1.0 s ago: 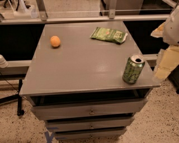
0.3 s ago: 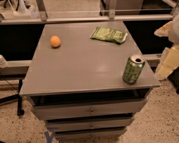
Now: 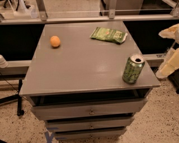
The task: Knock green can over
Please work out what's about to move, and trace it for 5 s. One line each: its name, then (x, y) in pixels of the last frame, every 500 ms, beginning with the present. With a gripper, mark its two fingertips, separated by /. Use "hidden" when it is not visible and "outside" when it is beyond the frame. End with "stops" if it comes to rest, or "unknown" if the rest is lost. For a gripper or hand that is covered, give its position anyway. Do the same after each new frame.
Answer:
green soda can: (133, 69) (133, 69) (133, 69) (131, 69) (117, 67) (98, 62) (79, 57) (76, 57) (78, 56) stops
robot gripper: (159, 34)/(157, 75) (156, 43)/(152, 78) (146, 52)/(142, 83) (131, 57)/(125, 87) (112, 59)/(106, 89) (95, 51)/(87, 81) (82, 44)/(73, 74) (78, 43)/(70, 74) (78, 44)/(70, 75) (89, 40)/(83, 71) (101, 35)/(96, 68)

